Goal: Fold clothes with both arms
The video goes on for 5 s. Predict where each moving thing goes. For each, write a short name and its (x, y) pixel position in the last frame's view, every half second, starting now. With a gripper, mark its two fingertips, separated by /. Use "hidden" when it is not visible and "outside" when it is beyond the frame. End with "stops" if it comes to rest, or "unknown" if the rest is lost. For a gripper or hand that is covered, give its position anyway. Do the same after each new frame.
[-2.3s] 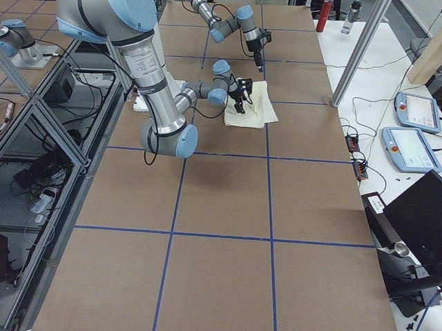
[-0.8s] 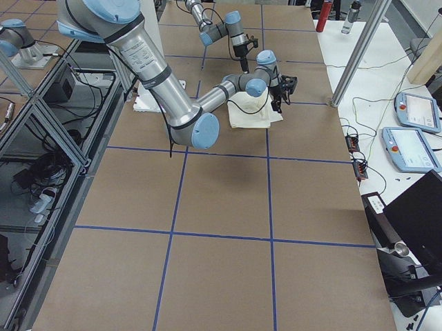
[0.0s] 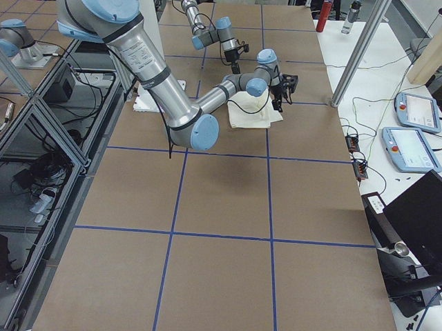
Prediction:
robot's left gripper: (240, 82)/(239, 84) (238, 85)/(238, 85) (235, 86)/(235, 86) (232, 86)/(232, 86) (233, 83)/(232, 84) (240, 77)/(239, 80) (237, 84)/(237, 88) (234, 86)/(235, 90) (233, 85)/(234, 89) (238, 80)/(237, 84) (248, 62)/(246, 68)
robot's right gripper: (286, 99)/(281, 112) (286, 100)/(281, 113) (286, 100)/(281, 113) (286, 101)/(281, 114) (285, 100)/(281, 113) (285, 100)/(281, 113) (285, 100)/(280, 114) (284, 101)/(280, 114) (284, 101)/(280, 114) (282, 102)/(278, 115) (280, 110)/(279, 123)

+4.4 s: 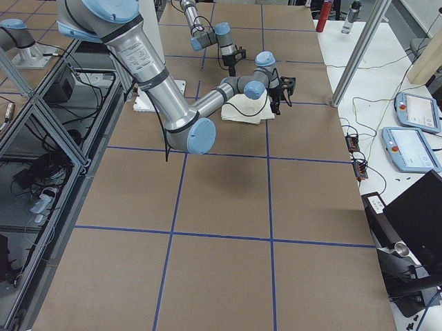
robot's left gripper: (236, 82)/(235, 86) (246, 68)/(245, 73) (251, 40)/(247, 46) (257, 9)/(251, 17) outside/(246, 0) outside outside stops
robot's right gripper: (282, 101)/(279, 115) (280, 108)/(279, 121) (275, 121)/(278, 136) (263, 161)/(270, 180) (228, 202)/(233, 224) (208, 215)/(211, 239) (205, 217)/(206, 242) (210, 213)/(208, 237) (213, 210)/(211, 234) (213, 208)/(212, 232) (213, 207)/(211, 231)

